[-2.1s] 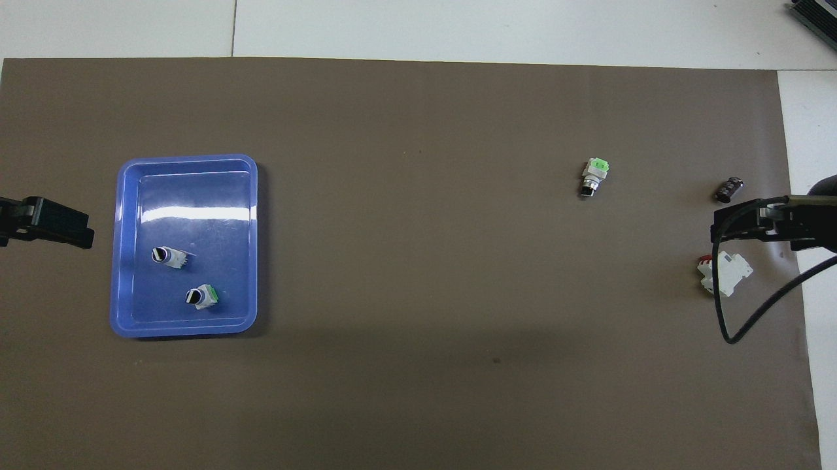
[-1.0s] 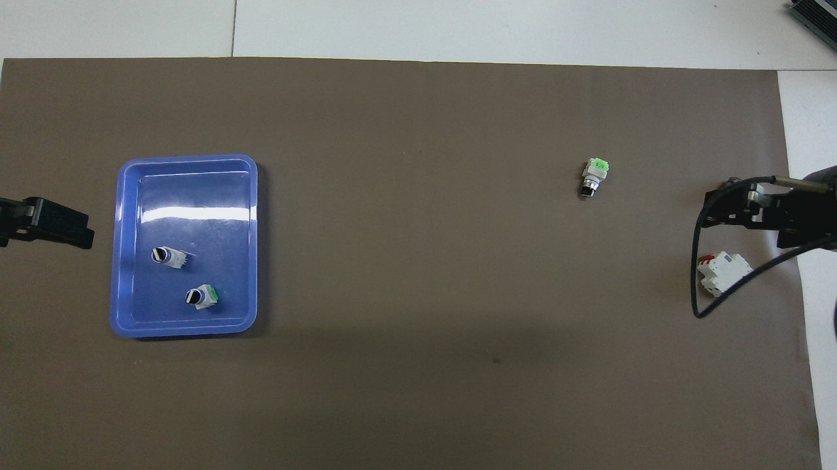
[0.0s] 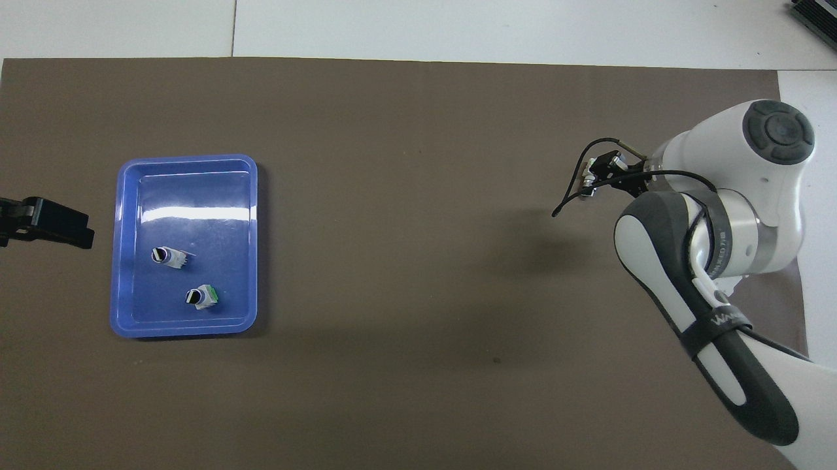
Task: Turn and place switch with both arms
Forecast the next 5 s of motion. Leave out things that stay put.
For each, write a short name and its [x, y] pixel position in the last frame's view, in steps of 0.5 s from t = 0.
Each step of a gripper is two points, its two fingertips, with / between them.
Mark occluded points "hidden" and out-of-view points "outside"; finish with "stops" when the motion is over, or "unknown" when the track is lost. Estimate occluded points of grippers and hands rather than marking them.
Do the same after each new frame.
green and white rotary switch: [594, 176] [594, 176] [594, 176] [580, 177] [535, 178] [453, 187] [365, 210] [320, 217] [294, 223] [285, 223] [279, 224]
robot's left gripper: [83, 238]/[3, 237] [83, 238]/[3, 237] [83, 238]/[3, 237] [83, 238]/[3, 237] [83, 239]/[3, 237] [87, 244]/[7, 241] [96, 260]/[16, 259] [164, 235]/[103, 265] [189, 197]/[160, 237] [234, 198]/[215, 230] [254, 203]/[240, 226]
robot's right gripper: [639, 211]/[598, 180] [628, 191]/[588, 166] [621, 189]/[592, 169] [602, 183]/[587, 170] [529, 187]/[520, 168] [439, 204]/[435, 180] [363, 230]/[362, 204] [302, 238]/[305, 211] [288, 240]/[291, 211] [285, 241]/[288, 212] [274, 242]/[278, 212]

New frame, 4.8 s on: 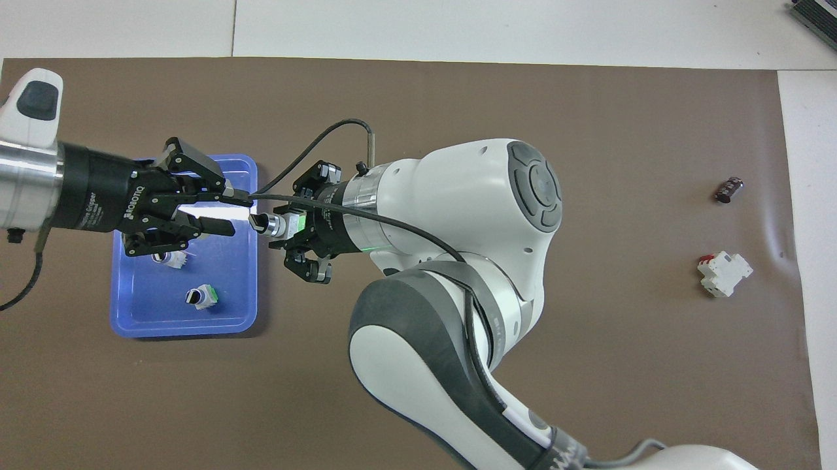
green and white rotary switch: [279, 225] [279, 223] [279, 223] [279, 223] [278, 223] [276, 222] [275, 225] [270, 230] [252, 240] [228, 236] [222, 226]
robot's left gripper: [247, 199]/[230, 227] [253, 207]/[243, 222] [262, 214]/[255, 226] [259, 216]/[255, 221] [258, 217]/[254, 218] [257, 218]/[253, 215] [254, 224]/[252, 219] [249, 229]/[246, 224] [217, 238]/[215, 233] [199, 228]/[196, 223] [209, 218]/[206, 214]
robot's right gripper: [274, 242]/[278, 213] [274, 242]/[278, 212] [275, 241]/[279, 212] [274, 242]/[278, 212] [273, 242]/[276, 212] [270, 240]/[274, 211] [268, 244]/[272, 215] [263, 249]/[267, 219] [277, 250]/[286, 185] [368, 220]/[354, 154] [488, 179]/[448, 135]

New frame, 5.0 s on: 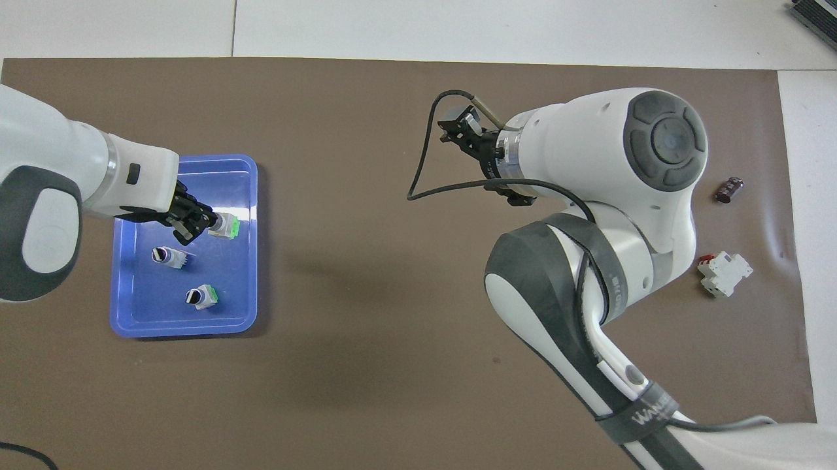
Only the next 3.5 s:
green and white rotary switch: [222, 226] [220, 230] [216, 248] [227, 275] stops
robot's left gripper: [209, 219]/[206, 214] [205, 229]/[202, 225] [206, 241]/[199, 229] [205, 245]/[182, 209] [198, 239]/[148, 223] [137, 216]/[71, 214] [91, 187]/[16, 184] [73, 231]/outside
robot's right gripper: [483, 179]/[443, 134] [612, 175]/[554, 151] [771, 206]/[697, 190] [810, 244]/[731, 230] [800, 233]/[723, 221] stops

